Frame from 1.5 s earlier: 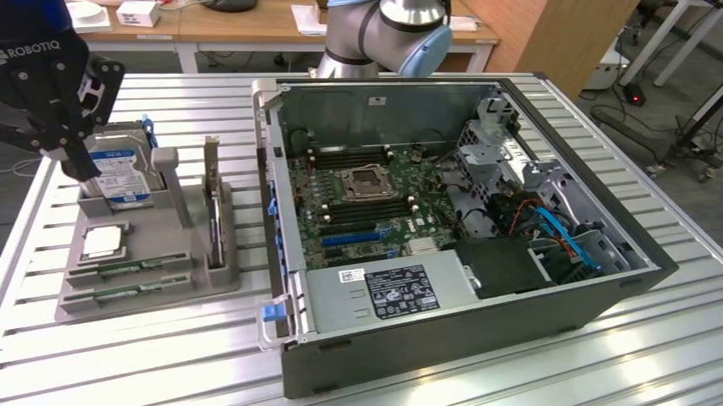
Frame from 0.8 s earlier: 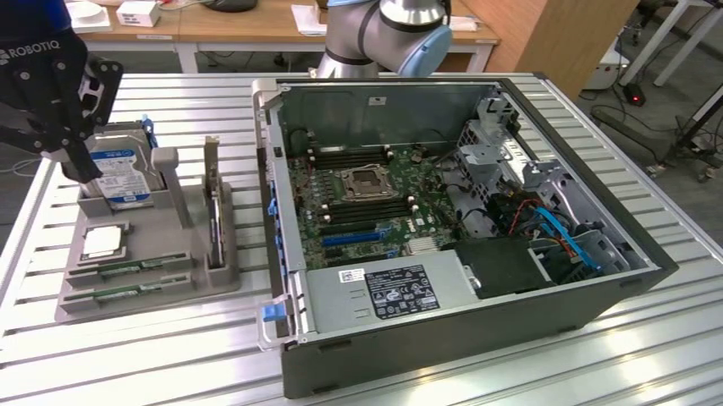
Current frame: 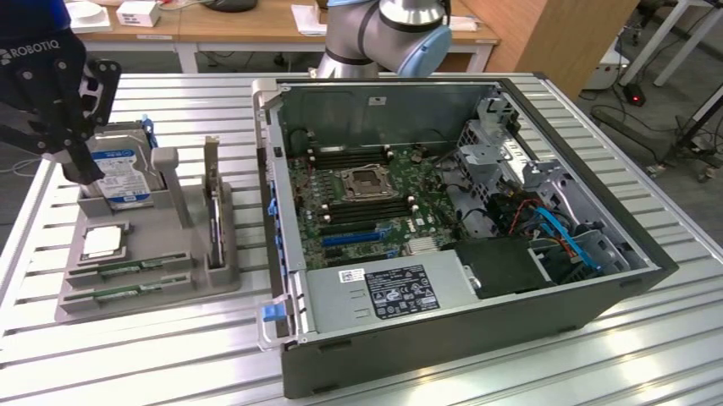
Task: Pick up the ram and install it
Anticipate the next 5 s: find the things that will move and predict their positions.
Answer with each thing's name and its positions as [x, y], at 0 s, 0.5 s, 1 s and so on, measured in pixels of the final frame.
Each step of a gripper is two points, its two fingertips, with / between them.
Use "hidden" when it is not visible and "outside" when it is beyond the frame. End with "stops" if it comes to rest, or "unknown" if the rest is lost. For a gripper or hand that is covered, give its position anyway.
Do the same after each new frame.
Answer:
gripper: [88, 180]/[88, 180] [89, 182]/[89, 182] [90, 183]/[90, 183] [92, 183]/[92, 183] [95, 184]/[95, 184] [98, 183]/[98, 183] stops

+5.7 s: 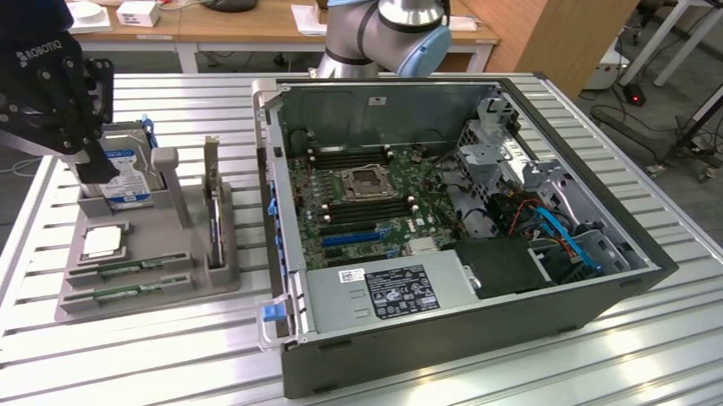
gripper: [103, 180]/[103, 180] [103, 166]/[103, 166] [103, 160]/[103, 160] [104, 159]/[104, 159] [104, 159]/[104, 159] [104, 159]/[104, 159] [99, 160]/[99, 160] [86, 161]/[86, 161] [71, 161]/[71, 161] [55, 161]/[55, 161] [57, 162]/[57, 162]

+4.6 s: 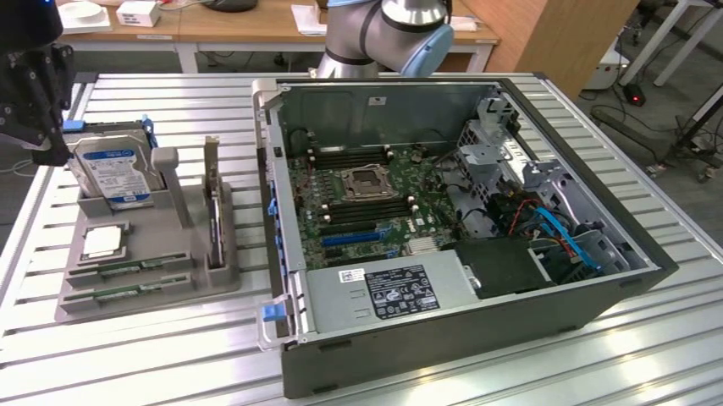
gripper: [54, 161]/[54, 161] [58, 162]/[58, 162] [62, 163]/[62, 163] [65, 164]/[65, 164] [68, 166]/[68, 166] [70, 167]/[70, 167] [71, 167]/[71, 167] [74, 167]/[74, 167] [74, 167]/[74, 167] [79, 169]/[79, 169] [80, 169]/[80, 169]

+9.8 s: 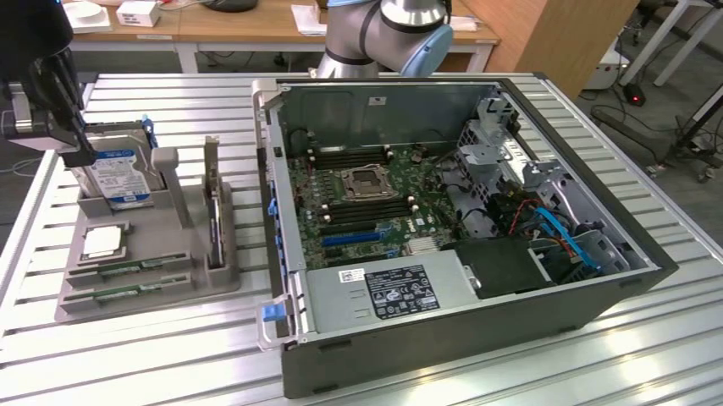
gripper: [83, 162]/[83, 162] [83, 162]/[83, 162] [83, 160]/[82, 164] [84, 154]/[81, 170] [85, 155]/[82, 173] [87, 160]/[85, 177] [90, 164]/[87, 181] [92, 168]/[89, 185] stops

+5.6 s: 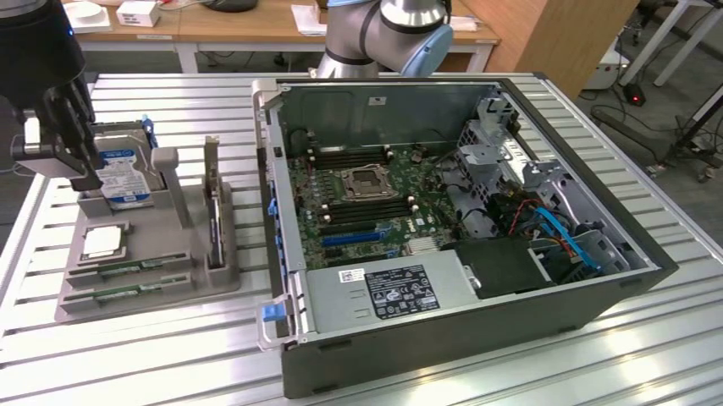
gripper: [93, 170]/[90, 188] [92, 173]/[89, 191] [91, 174]/[88, 192] [93, 177]/[89, 194] [95, 181]/[92, 199] [96, 183]/[93, 201] [98, 186]/[95, 204] [99, 189]/[96, 206] [101, 191]/[98, 209] stops

